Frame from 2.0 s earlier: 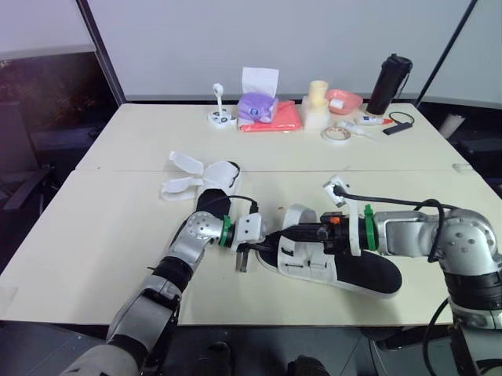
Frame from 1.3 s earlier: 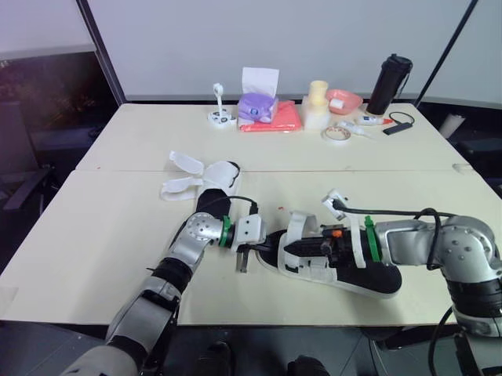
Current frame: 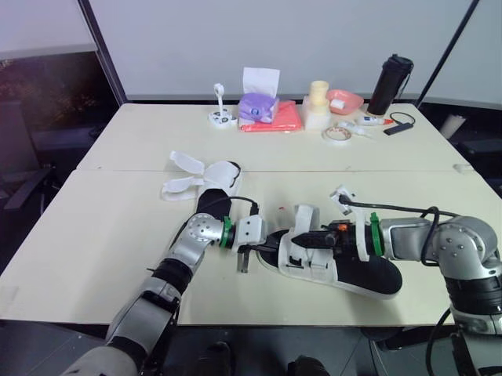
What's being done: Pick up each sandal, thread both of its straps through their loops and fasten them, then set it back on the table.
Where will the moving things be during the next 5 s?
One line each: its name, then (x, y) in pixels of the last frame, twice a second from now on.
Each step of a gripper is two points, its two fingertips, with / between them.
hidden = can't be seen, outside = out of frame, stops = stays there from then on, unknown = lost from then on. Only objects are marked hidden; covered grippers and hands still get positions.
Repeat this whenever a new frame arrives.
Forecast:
right gripper: (291, 240)/(292, 239) (293, 240)/(293, 238) (285, 241)/(286, 239) (286, 237)/(287, 234) (286, 240)/(287, 238) (286, 247)/(287, 245) (285, 247)/(285, 245) (290, 244)/(291, 242) (293, 248)/(294, 246) (290, 262)/(292, 260) (289, 270)/(292, 267)

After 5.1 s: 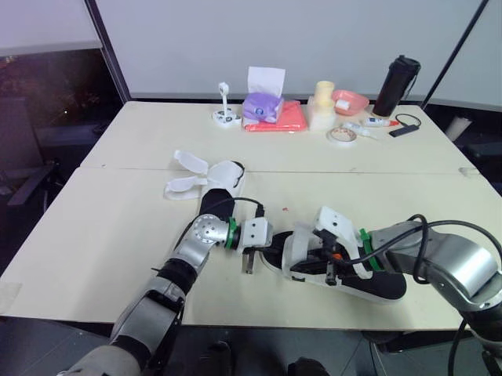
white strapped sandal with black footbed: (332, 264) (333, 265) (332, 264) (331, 263) (331, 263) (330, 262) (330, 262) (323, 256) stops
right gripper: (289, 270)/(292, 267) (315, 284)/(326, 251) (312, 292)/(326, 259) (307, 301)/(324, 271) (294, 308)/(312, 283) (286, 302)/(304, 278) (289, 298)/(307, 273) (279, 292)/(299, 269) (272, 299)/(295, 277) (267, 298)/(290, 278) (278, 287)/(286, 281)

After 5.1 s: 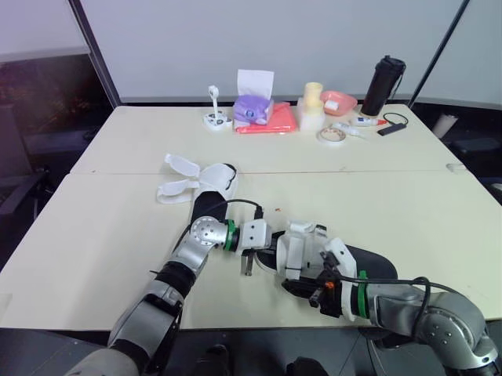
right gripper: (282, 284)/(285, 282) (294, 335)/(296, 330) (292, 291)/(295, 286) (290, 258)/(294, 247) (285, 244)/(293, 228) (277, 238)/(291, 222) (279, 245)/(286, 234) (284, 252)/(287, 243) (292, 234)/(294, 226) (295, 220)/(297, 212) (293, 218)/(295, 211)

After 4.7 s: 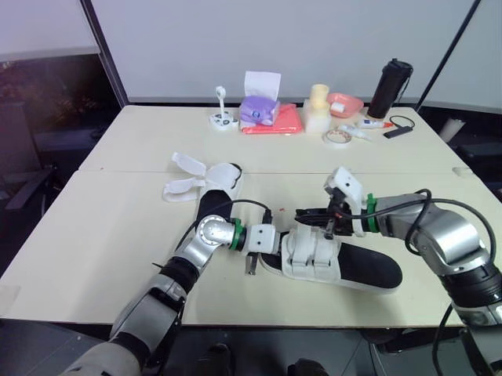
white strapped sandal with black footbed: (329, 260) (329, 260) (329, 261) (328, 261) (325, 258) (318, 255) (318, 254) (318, 249) (338, 216) (351, 197) (352, 200)
white strapped sandal with black footbed: (209, 202) (209, 202) (209, 202) (209, 202) (205, 203) (198, 201) (198, 201) (198, 201) (196, 201) (193, 201) (190, 202)
left gripper: (290, 250)/(289, 253) (290, 250)/(289, 253) (290, 251)/(289, 254) (290, 251)/(288, 254) (282, 251)/(280, 254) (259, 241)/(259, 244) (257, 230)/(257, 233) stops
right gripper: (294, 219)/(296, 211) (294, 220)/(297, 211) (298, 227)/(307, 209) (303, 221)/(315, 194) (326, 209)/(341, 177) (337, 250)/(342, 213) (300, 251)/(301, 226) (293, 242)/(289, 233) (322, 200)/(319, 190) (342, 175)/(338, 163) (341, 181)/(344, 166)

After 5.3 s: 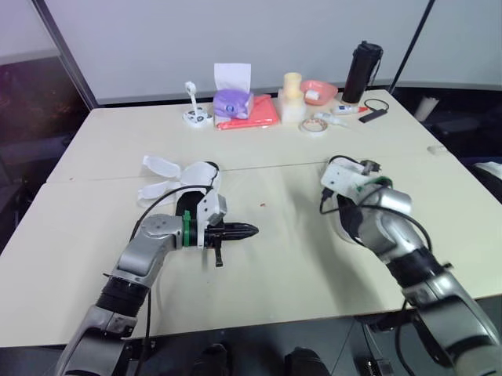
white strapped sandal with black footbed: (190, 202) (194, 201) (197, 201) (197, 201) (196, 201) (212, 205) (228, 210) (236, 243) (246, 235) (249, 226) (248, 224)
left gripper: (259, 230)/(259, 232) (231, 192)/(238, 207) (210, 169)/(222, 192) (198, 169)/(212, 192) (202, 162)/(206, 181) (226, 171)/(226, 185) (249, 179)/(246, 190) (271, 238)/(266, 243) (280, 236)/(275, 240) (281, 224)/(275, 229) (278, 214)/(271, 226)
right gripper: (338, 187)/(350, 166) (306, 201)/(325, 178) (282, 209)/(305, 186) (268, 206)/(292, 186) (268, 207)/(294, 186) (274, 205)/(300, 185) (280, 203)/(305, 183) (299, 191)/(326, 171) (301, 192)/(328, 172) (299, 195)/(326, 175) (298, 198)/(325, 178)

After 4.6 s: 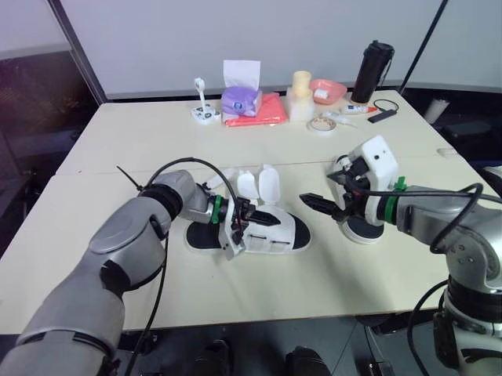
white strapped sandal with black footbed: (358, 200) (357, 199) (355, 199) (355, 199) (347, 198) stops
white strapped sandal with black footbed: (249, 225) (248, 223) (246, 222) (247, 221) (239, 222) stops
left gripper: (281, 222)/(275, 227) (278, 212)/(270, 226) (275, 202)/(264, 224) (235, 189)/(233, 222) (224, 197)/(229, 222) (226, 196)/(233, 213) (228, 196)/(237, 203) (235, 189)/(242, 193) (243, 180)/(247, 183) (250, 173)/(251, 175) (249, 157)/(250, 159)
right gripper: (299, 196)/(326, 175) (297, 199)/(324, 179) (296, 202)/(322, 182) (295, 222)/(313, 201) (291, 220)/(294, 217) (283, 222)/(286, 218) (275, 224)/(277, 220) stops

